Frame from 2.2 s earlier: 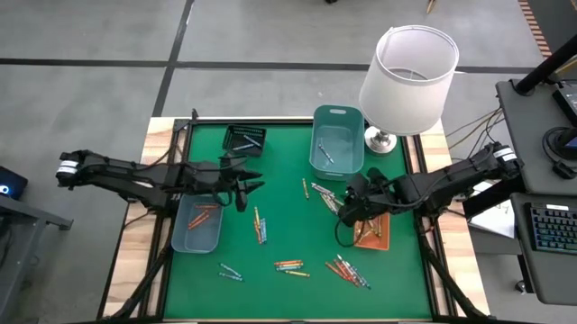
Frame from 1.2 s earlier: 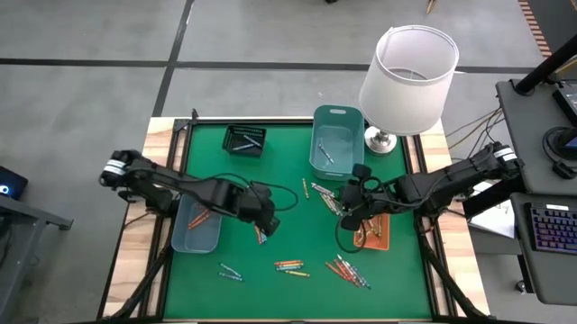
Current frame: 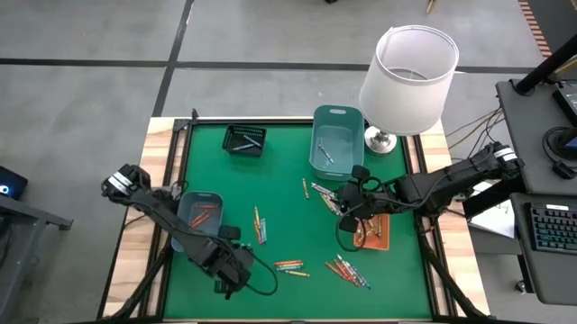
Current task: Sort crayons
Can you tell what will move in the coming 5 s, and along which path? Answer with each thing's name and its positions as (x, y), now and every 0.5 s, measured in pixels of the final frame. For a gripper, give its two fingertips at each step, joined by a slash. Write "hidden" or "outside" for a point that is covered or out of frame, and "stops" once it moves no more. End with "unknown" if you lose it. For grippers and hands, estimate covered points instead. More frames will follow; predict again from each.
robot's left gripper: (237, 257)/(236, 265) (232, 263)/(230, 271) (229, 265)/(227, 274) (230, 263)/(229, 272) (231, 262)/(229, 271) (233, 260)/(231, 269) (234, 264)/(234, 268) (239, 260)/(239, 260) (250, 228)/(250, 228) (246, 166)/(246, 166) (235, 134)/(235, 134)

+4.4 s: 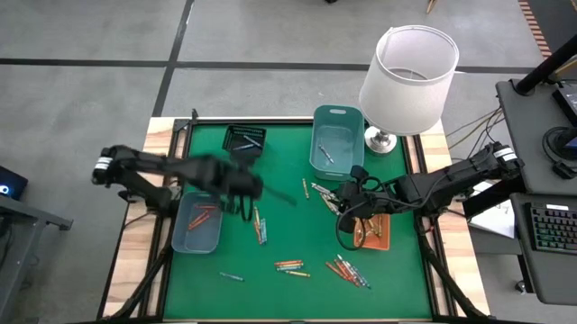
robot's left gripper: (248, 179)/(248, 179) (237, 136)/(237, 136) (238, 132)/(238, 132) (242, 133)/(242, 133) (247, 135)/(247, 136) (249, 130)/(249, 133) (264, 129)/(264, 131) (275, 166)/(275, 168) (271, 213)/(271, 216) (271, 238)/(271, 241) (277, 240)/(276, 243)
robot's right gripper: (328, 200)/(330, 193) (327, 200)/(328, 193) (325, 199)/(328, 193) (326, 200)/(328, 193) (326, 200)/(328, 193) (326, 200)/(328, 193) (324, 201)/(327, 195) (323, 217)/(325, 211) (320, 239)/(321, 233) (330, 257)/(331, 250) (334, 269)/(334, 263)

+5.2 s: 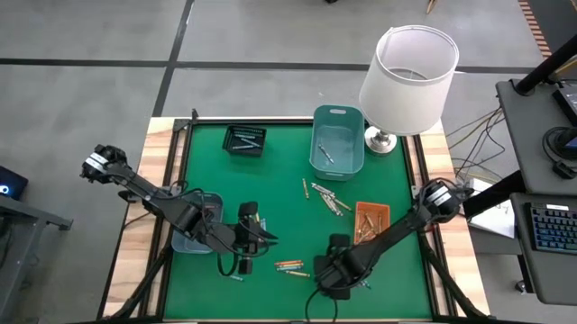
red-orange crayon: hidden hidden hidden hidden hidden hidden (283, 265) (268, 256) (264, 245) (261, 241) (254, 227)
teal crayon: (362, 278) (362, 278) (362, 278) (370, 273) (391, 260) (412, 249) stops
red-orange crayon: hidden hidden (351, 276) hidden hidden hidden hidden (365, 257) stops
white crayon: hidden hidden (356, 274) (362, 269) (372, 261) hidden (374, 259) stops
robot's left gripper: (277, 239)/(277, 242) (278, 237)/(278, 240) (280, 230)/(280, 233) (281, 230)/(281, 233) (281, 230)/(281, 233) (280, 246)/(280, 249) (272, 239)/(270, 249) (271, 244)/(267, 256) (273, 238)/(271, 248) (272, 242)/(272, 242) (271, 234)/(271, 235)
robot's right gripper: (331, 270)/(332, 263) (329, 267)/(330, 261) (327, 268)/(328, 262) (326, 266)/(327, 264) (320, 260)/(320, 260) (305, 255)/(305, 255) (286, 265)/(286, 264) (262, 253)/(262, 253) (260, 245)/(260, 245) (260, 243)/(260, 242) (273, 236)/(274, 226)

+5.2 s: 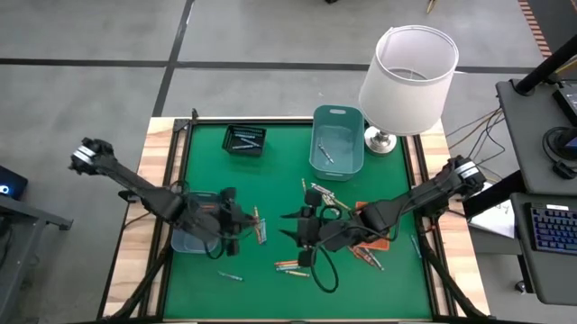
red-orange crayon: (251, 221) hidden hidden hidden hidden hidden hidden hidden hidden (197, 226) (197, 226)
robot's left gripper: (257, 220)/(257, 220) (193, 217)/(193, 217) (191, 225)/(191, 225) (196, 225)/(196, 225) (199, 226)/(199, 226) (195, 222)/(195, 225) (206, 222)/(206, 226) (237, 204)/(237, 209) (256, 210)/(255, 214) stops
robot's right gripper: (281, 228)/(283, 217) (282, 226)/(284, 217) (282, 227)/(284, 217) (286, 226)/(287, 217) (286, 226)/(287, 217) (286, 226)/(287, 217) (295, 223)/(297, 214) (343, 231)/(346, 224) (393, 239)/(398, 233) (409, 241)/(411, 239) (411, 243)/(411, 243)

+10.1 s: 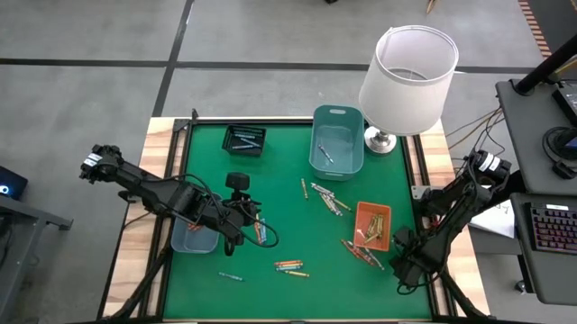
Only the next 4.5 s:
robot's left gripper: (261, 204)/(260, 208) (261, 204)/(260, 208) (261, 204)/(260, 208) (261, 204)/(260, 208) (261, 204)/(260, 208) (261, 204)/(261, 208) (263, 215)/(262, 220) stops
robot's right gripper: (417, 252)/(417, 252) (417, 249)/(417, 249) (416, 248)/(420, 245) (412, 246)/(417, 243) (410, 248)/(413, 246) (414, 243)/(414, 243) (406, 235)/(406, 235) (412, 245)/(412, 245) (402, 245)/(402, 245) (404, 232)/(404, 232)

